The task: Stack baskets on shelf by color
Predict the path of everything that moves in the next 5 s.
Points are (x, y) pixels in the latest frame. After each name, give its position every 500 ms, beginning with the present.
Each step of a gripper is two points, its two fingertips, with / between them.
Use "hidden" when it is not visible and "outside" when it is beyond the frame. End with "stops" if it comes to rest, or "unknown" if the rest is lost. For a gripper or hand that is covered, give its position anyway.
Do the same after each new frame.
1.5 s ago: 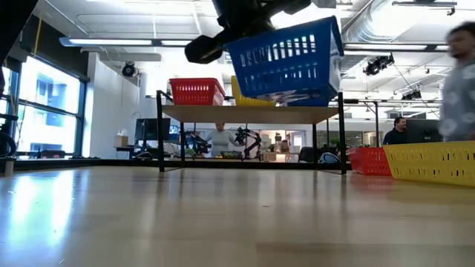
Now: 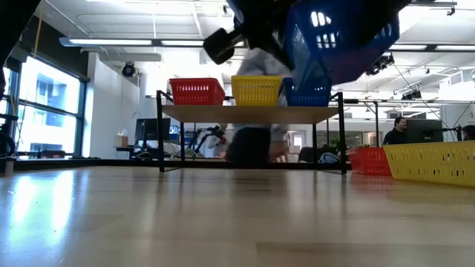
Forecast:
blue plastic basket: (341, 36) (344, 39) (347, 43) (349, 28) (342, 4) (324, 9) (309, 40) (306, 56) (305, 67) (305, 74) (306, 81)
robot's left gripper: (292, 67)/(292, 67) (295, 66)/(296, 65) (289, 65)/(303, 54) (269, 48)/(280, 39) (256, 12)/(264, 2) outside (220, 3)/outside (217, 8)/(222, 2) stops
robot's right gripper: (357, 49)/(344, 56) (353, 53)/(352, 53) (370, 60)/(370, 60) (378, 24)/(378, 24) outside (314, 13)/(314, 13) (302, 49)/(302, 49) (303, 65)/(303, 65) (304, 76)/(304, 76) (306, 81)/(306, 81) (303, 77)/(302, 77)

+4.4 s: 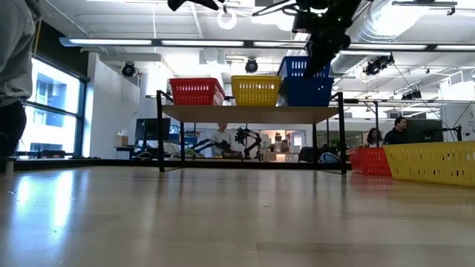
blue plastic basket: (304, 73) (306, 81) (306, 80) (307, 78) (308, 80) (309, 86) stops
robot's left gripper: (217, 8)/(221, 3) (217, 8)/(222, 3) (217, 8)/(222, 3) (217, 9)/(222, 3) (217, 8)/(222, 3) (217, 9)/(222, 3) (219, 6)/(223, 0) (205, 17)/(208, 11) (182, 35)/(185, 30) (172, 38)/(175, 34) (176, 36)/(180, 31)
robot's right gripper: (305, 80)/(305, 80) (304, 79)/(303, 79) (304, 74)/(304, 75) (306, 71)/(306, 71) (308, 73)/(308, 73) (314, 60)/(314, 61) (342, 49)/(343, 52) (352, 48)/(354, 51) (361, 45)/(363, 49) (390, 43)/(391, 47) (413, 31)/(413, 36)

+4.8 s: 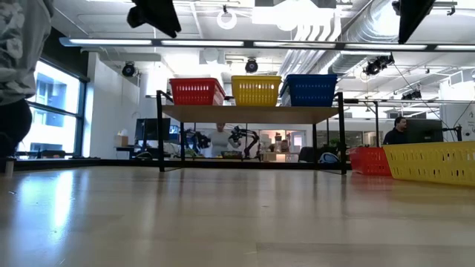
yellow plastic basket: (442, 163) (442, 163) (442, 163) (442, 163) (445, 161) (447, 143) (405, 79) (314, 31) (263, 27) (255, 50) (256, 62)
robot's left gripper: (175, 37)/(178, 32) (176, 36)/(180, 31) (175, 34)/(180, 26) (175, 34)/(180, 26) (174, 43)/(179, 35) (174, 42)/(179, 34) (174, 43)/(179, 35) (171, 44)/(176, 36) (169, 45)/(172, 39) (169, 46)/(172, 40) (168, 48)/(172, 42)
robot's right gripper: (403, 38)/(403, 42) (434, 18)/(432, 26) outside outside outside outside (443, 45)/(443, 45) (319, 1)/(319, 1) (261, 16)/(261, 16) (262, 50)/(262, 50) (264, 62)/(264, 62)

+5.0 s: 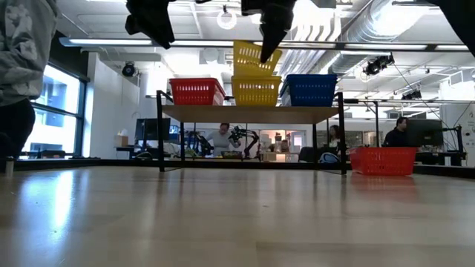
yellow plastic basket: (256, 62) (258, 66) (258, 67) (256, 70) (256, 85) stops
robot's right gripper: (264, 62)/(264, 62) (267, 66)/(267, 66) (267, 68)/(267, 68) (267, 68)/(267, 68) (267, 65)/(267, 66) (270, 45)/(272, 47) (276, 36)/(278, 38) (296, 12)/(300, 13) (348, 32)/(353, 31) (372, 61)/(379, 61) (383, 87)/(390, 87)

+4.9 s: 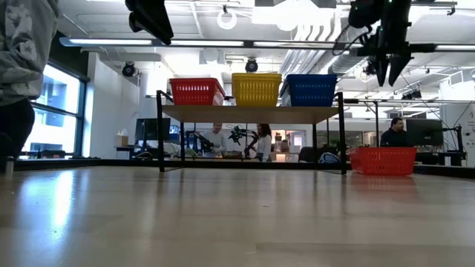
red plastic basket: (382, 161) (382, 161) (382, 161) (382, 161) (381, 159) (368, 119) (353, 70) (324, 33) (281, 20) (238, 17) (209, 29)
robot's left gripper: (169, 44)/(171, 38) (169, 44)/(171, 39) (169, 44)/(171, 39) (169, 44)/(171, 39) (169, 44)/(171, 39) (169, 44)/(171, 38) (169, 44)/(171, 38) (180, 29)/(180, 22) (187, 14)/(186, 8) (186, 10)/(185, 8) (188, 1)/(187, 1)
robot's right gripper: (381, 85)/(389, 85) (389, 104)/(397, 105) (403, 135)/(412, 135) (406, 154)/(415, 154) (407, 155)/(408, 155) (407, 128)/(407, 128) (388, 67)/(388, 67) (343, 34)/(343, 34) (303, 22)/(303, 22) (260, 20)/(260, 20) (232, 38)/(232, 38)

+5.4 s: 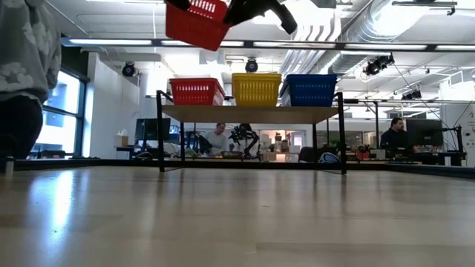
red plastic basket: (198, 22) (194, 20) (188, 18) (184, 22) (185, 32) (190, 36) (193, 46) (194, 65) (198, 77) (197, 80) (197, 89)
robot's left gripper: (190, 9)/(189, 11) (186, 16)/(186, 20) (184, 22)/(184, 27) (179, 31)/(179, 32) (174, 34)/(174, 34) (169, 35)/(169, 35) (183, 45)/(183, 45) (185, 61)/(185, 61) (188, 74)/(188, 74) (189, 74)/(188, 74) (192, 70)/(191, 69)
robot's right gripper: (224, 26)/(224, 26) (220, 20)/(220, 20) (217, 16)/(217, 16) (211, 7)/(211, 7) (212, 7)/(217, 13) outside outside outside outside stops

